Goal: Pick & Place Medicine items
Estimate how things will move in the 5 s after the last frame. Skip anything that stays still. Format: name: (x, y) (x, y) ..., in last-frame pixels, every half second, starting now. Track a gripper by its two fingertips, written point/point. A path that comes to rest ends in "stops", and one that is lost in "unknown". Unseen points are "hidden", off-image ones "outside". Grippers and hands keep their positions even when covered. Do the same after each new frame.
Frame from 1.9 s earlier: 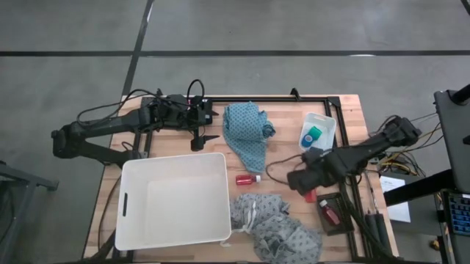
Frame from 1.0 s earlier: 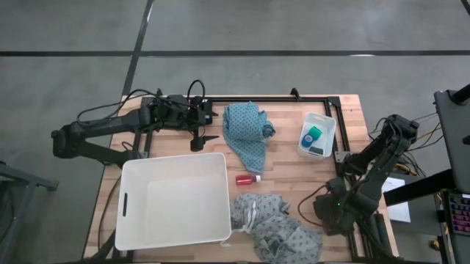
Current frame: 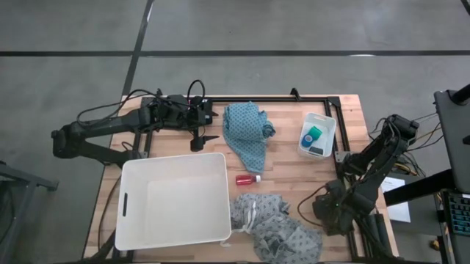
robot's right gripper: (327, 209)/(338, 206) (309, 188)/(317, 185) (287, 169)/(293, 162) (270, 167)/(274, 158) (269, 173)/(270, 163) (266, 171)/(266, 161) (262, 175)/(261, 166) (257, 183)/(256, 174) stops

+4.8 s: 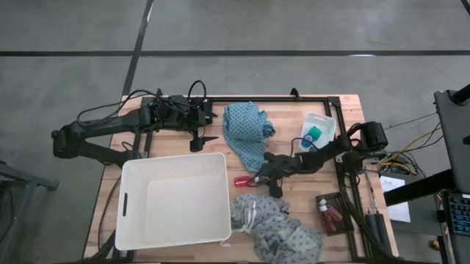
red medicine bottle with white cap: (246, 180) (245, 177) (258, 172) (274, 171) (293, 182) (313, 196) (326, 208) (331, 214) hidden hidden hidden
robot's right gripper: (255, 182)/(255, 177) (254, 179)/(254, 174) (267, 172)/(268, 167) (284, 178)/(287, 174) (297, 189)/(302, 186) (317, 206)/(324, 204) (335, 219)/(341, 217) (341, 221)/(348, 219) (339, 218)/(346, 216) stops

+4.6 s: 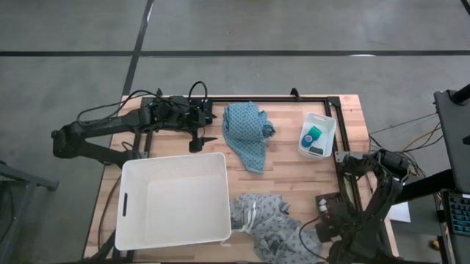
robot's right gripper: (336, 221)/(346, 219) (335, 219)/(347, 216) (322, 214)/(333, 209) (288, 191)/(296, 183) (277, 195)/(282, 185) (273, 207)/(275, 196) (266, 218)/(268, 206) (261, 228)/(267, 213) (260, 232)/(266, 214) (256, 228)/(263, 211) (255, 226)/(263, 210)

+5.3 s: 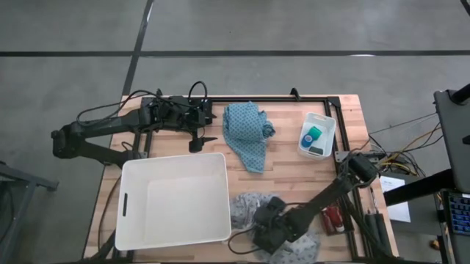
gray patterned gown: (275, 227) (274, 227) (273, 224) (271, 207) (268, 189) (254, 183) (232, 185) (210, 191) (205, 196) (203, 197) (203, 200)
robot's right gripper: (255, 227)/(261, 213) (256, 221)/(259, 217) (258, 216)/(259, 214) (266, 205)/(267, 203) (277, 188)/(279, 185) (263, 184)/(265, 181) (246, 184)/(246, 180) (220, 186)/(219, 183) (205, 192)/(204, 189) stops

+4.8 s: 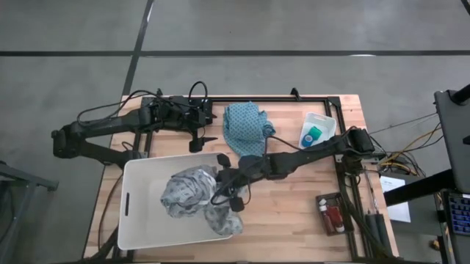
robot's right gripper: (207, 192)/(206, 188) (207, 195)/(205, 185) (205, 195)/(201, 180) (232, 195)/(228, 180) (244, 193)/(243, 180) (247, 194)/(249, 181) (237, 196)/(237, 182) (227, 202)/(226, 187) (238, 189)/(239, 176) (249, 164)/(252, 152) (254, 156)/(257, 145)

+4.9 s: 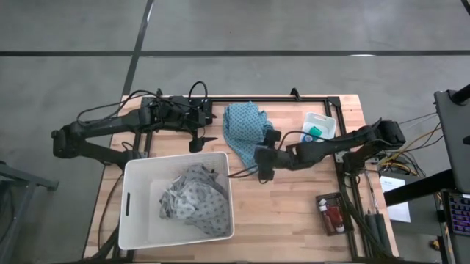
robot's right gripper: (254, 155)/(256, 144) (256, 158)/(258, 146) (266, 152)/(267, 141) (271, 145)/(273, 131) (267, 141)/(270, 127) (266, 139)/(272, 125) (271, 145)/(272, 131) (272, 146)/(271, 133) (270, 143)/(269, 131) (271, 136)/(268, 124) (266, 137)/(262, 125)

